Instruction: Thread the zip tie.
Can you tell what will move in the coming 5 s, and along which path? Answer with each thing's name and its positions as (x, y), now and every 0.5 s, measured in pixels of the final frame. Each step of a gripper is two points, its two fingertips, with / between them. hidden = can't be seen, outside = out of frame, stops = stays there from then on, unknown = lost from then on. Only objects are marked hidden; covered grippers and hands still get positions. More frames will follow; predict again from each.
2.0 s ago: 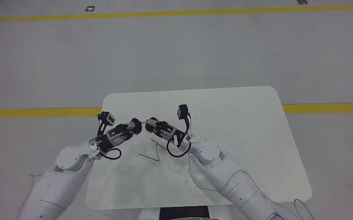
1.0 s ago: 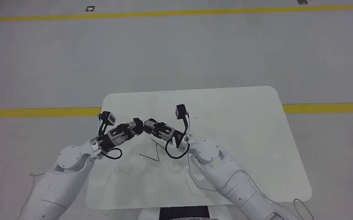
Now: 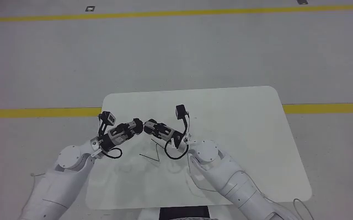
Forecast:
black zip tie: (143, 124) (142, 125) (142, 125) (140, 125) (137, 125) (131, 126) (127, 128) (126, 129) (124, 130) (125, 130) (127, 132)
robot's left gripper: (143, 122)/(142, 121) (142, 122)/(142, 121) (142, 121)/(142, 121) (140, 121)/(140, 121) (138, 121)/(138, 121) (129, 121)/(129, 120) (127, 123)/(127, 123) (126, 124)/(126, 124) (125, 126)/(125, 126) (122, 123)/(122, 123) (128, 128)/(128, 128)
robot's right gripper: (145, 123)/(145, 123) (144, 123)/(144, 124) (144, 124)/(144, 124) (146, 120)/(148, 125) (155, 114)/(158, 127) (155, 114)/(158, 127) (155, 114)/(158, 127) (155, 114)/(158, 127) (155, 114)/(158, 127) (148, 122)/(153, 133) (141, 127)/(147, 137)

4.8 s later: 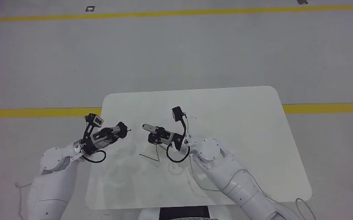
black zip tie: (126, 131) (128, 134) (129, 136) (129, 136) (130, 136) (131, 136) stops
robot's left gripper: (127, 126)/(127, 126) (128, 129)/(128, 129) (129, 131)/(129, 131) (130, 131)/(130, 131) (131, 131)/(131, 131) (131, 131)/(131, 131) (133, 138)/(125, 129) (134, 143)/(121, 133) (133, 138)/(132, 137) stops
robot's right gripper: (144, 126)/(150, 136) (136, 129)/(142, 135) (134, 132)/(136, 134) (133, 135)/(134, 136) (133, 136)/(133, 136) stops

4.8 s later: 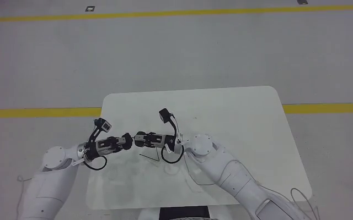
robot's left gripper: (133, 138)/(133, 138) (133, 138)/(133, 137) (135, 142)/(126, 133) (134, 139)/(132, 136) (134, 138)/(133, 138) (133, 137)/(133, 137) (133, 137)/(133, 137) (135, 140)/(130, 135) (133, 138)/(133, 138) (132, 137)/(132, 137) (130, 135)/(130, 135)
robot's right gripper: (134, 138)/(134, 138) (134, 139)/(134, 139) (135, 139)/(135, 139) (135, 139)/(135, 139) (134, 139)/(134, 139) (134, 140)/(134, 140) (134, 140)/(134, 140) (134, 140)/(134, 140) (134, 140)/(134, 140) (133, 137)/(137, 140) (142, 128)/(150, 136)

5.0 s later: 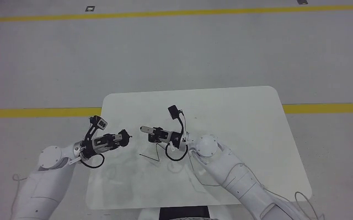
black zip tie: (128, 137) (122, 136) (119, 135) stops
robot's left gripper: (130, 135)/(130, 135) (124, 134)/(124, 134) (120, 132)/(120, 132) stops
robot's right gripper: (142, 128)/(150, 136) (142, 128)/(150, 136) (141, 128)/(150, 136) (139, 143)/(163, 135) (138, 152)/(161, 138) (141, 164)/(163, 143) (140, 166)/(162, 144) (139, 172)/(162, 149) (137, 169)/(161, 148) (136, 166)/(161, 148) (143, 162)/(159, 151)

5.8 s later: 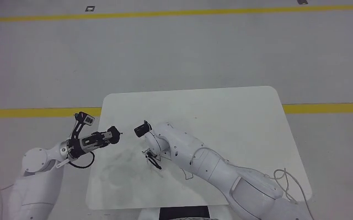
robot's right gripper: (151, 157)/(164, 149) (152, 162)/(164, 154) (153, 162)/(164, 154) (156, 160)/(162, 156) (158, 158)/(159, 158) (153, 159)/(163, 153) (152, 159)/(164, 151) (153, 158)/(165, 150) (153, 161)/(164, 153) (153, 161)/(163, 153) (155, 158)/(160, 154)

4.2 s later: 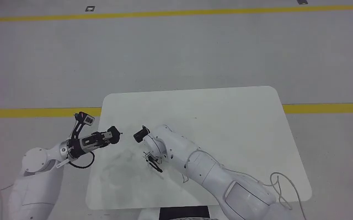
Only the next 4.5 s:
black zip tie: (119, 134) (119, 134) (119, 134) (119, 134) (119, 134) (119, 134) (119, 134) (119, 134) (121, 132) (124, 128)
black zip tie: (151, 157) (151, 157) (151, 156) (151, 156) (153, 153) (153, 147) (147, 134) (139, 124) (136, 120) (137, 119)
robot's left gripper: (120, 132)/(120, 132) (120, 132)/(120, 132) (120, 132)/(120, 132) (120, 132)/(120, 132) (120, 132)/(120, 132) (120, 132)/(120, 132) (120, 132)/(120, 132) (120, 132)/(120, 132) (121, 128)/(121, 128) (126, 125)/(125, 124)
robot's right gripper: (153, 162)/(164, 153) (154, 159)/(161, 154) (155, 157)/(160, 154) (158, 155)/(158, 155) (155, 151)/(155, 151) (153, 147)/(153, 147) (147, 139)/(148, 139) (132, 119)/(132, 119) (135, 115)/(135, 115) (134, 115)/(134, 115)

